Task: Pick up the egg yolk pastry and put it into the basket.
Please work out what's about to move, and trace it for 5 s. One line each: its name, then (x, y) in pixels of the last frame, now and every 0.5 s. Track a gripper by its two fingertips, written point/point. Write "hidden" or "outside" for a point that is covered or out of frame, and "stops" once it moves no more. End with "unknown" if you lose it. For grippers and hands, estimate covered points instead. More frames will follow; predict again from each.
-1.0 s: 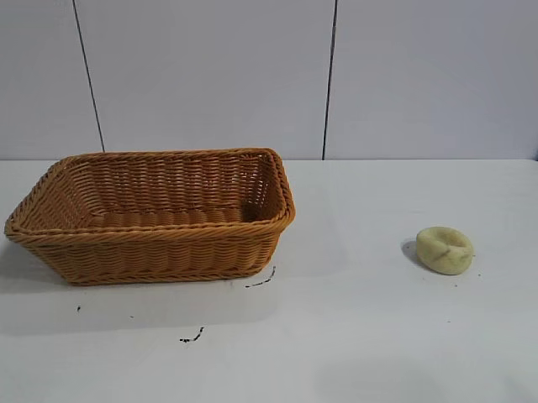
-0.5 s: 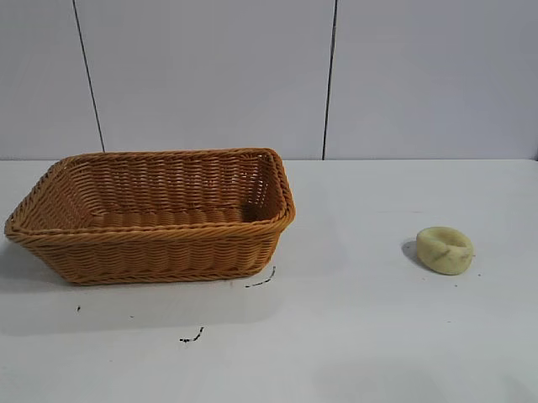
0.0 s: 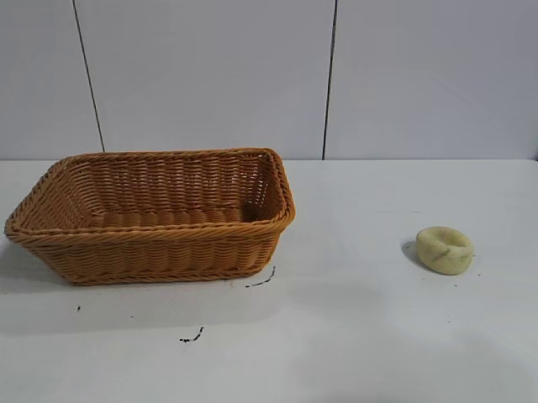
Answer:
pale yellow egg yolk pastry: (445, 250) (445, 250) (445, 250) (445, 250) (445, 250) (445, 250) (449, 207) (437, 118) (329, 92) (201, 154) (170, 215)
robot's right gripper: outside outside (456, 161)/(509, 162) (413, 192)/(462, 190) (410, 227)/(456, 224) (409, 250)/(452, 247) (430, 231)/(442, 230) (420, 109)/(432, 109) (316, 74)/(328, 73) (159, 149)/(171, 147) (144, 212)/(176, 203)

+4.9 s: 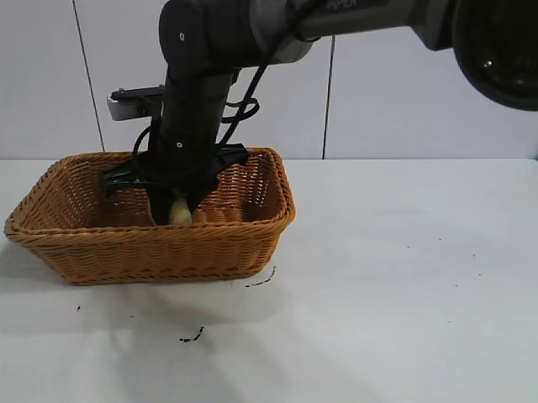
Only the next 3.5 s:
robot's right gripper: (151, 210)/(170, 204) (132, 165)/(182, 155) (281, 120)/(322, 115) (420, 120)/(465, 119) (442, 76)/(492, 78) outside outside outside

